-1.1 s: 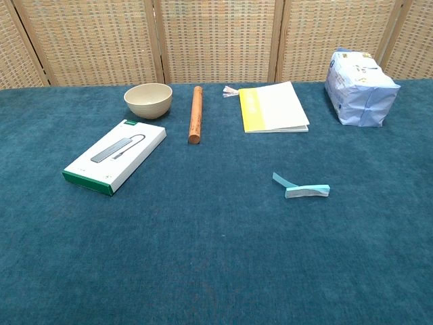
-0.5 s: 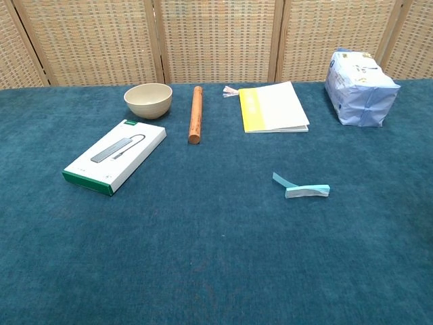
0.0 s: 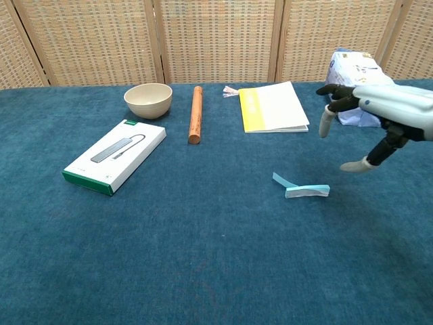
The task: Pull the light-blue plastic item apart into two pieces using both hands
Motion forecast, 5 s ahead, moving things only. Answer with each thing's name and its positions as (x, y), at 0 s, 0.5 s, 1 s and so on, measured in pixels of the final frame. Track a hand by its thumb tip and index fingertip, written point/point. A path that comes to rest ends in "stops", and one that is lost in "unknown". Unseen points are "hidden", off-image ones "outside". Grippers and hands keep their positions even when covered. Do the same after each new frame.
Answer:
light-blue sticky tab pad: (307, 192) (307, 192) (307, 192) (309, 191) (307, 182) (278, 155) (245, 136) (237, 134) stops
thin light-blue strip: (288, 183) (288, 183) (288, 183) (289, 184) (286, 179) (256, 154) (221, 136) (215, 134) (215, 137) stops
left robot hand: outside outside outside outside outside outside (103, 124)/(122, 77) (158, 143)/(172, 108) (178, 143)/(188, 118) (192, 139)/(198, 122) (202, 137)/(204, 126)
right robot hand: (342, 167)/(323, 136) (318, 186)/(305, 167) (316, 193)/(305, 181) (316, 195)/(309, 185) (314, 182)/(310, 176) (286, 156)/(281, 149) (252, 135)/(247, 129) (244, 134)/(240, 127) stops

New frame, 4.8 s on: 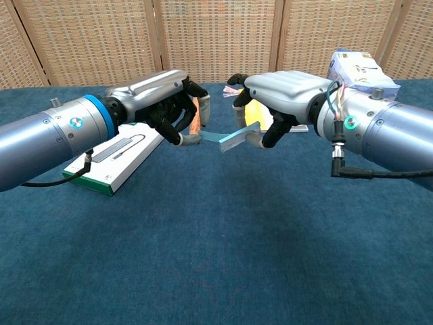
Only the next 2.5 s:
light-blue sticky tab pad: (239, 137) (240, 135) (242, 133) (261, 133) (270, 162) (271, 181)
thin light-blue strip: (217, 137) (219, 135) (220, 134) (169, 131) (145, 163) (144, 187)
left robot hand: (200, 138)/(204, 125) (205, 135)/(204, 129) (206, 137)/(205, 131) (159, 134)/(157, 129) (119, 135)/(132, 90) outside
right robot hand: (246, 136)/(242, 129) (247, 135)/(243, 128) (250, 133)/(244, 126) (268, 133)/(263, 125) (292, 136)/(274, 92) (378, 129)/(352, 48)

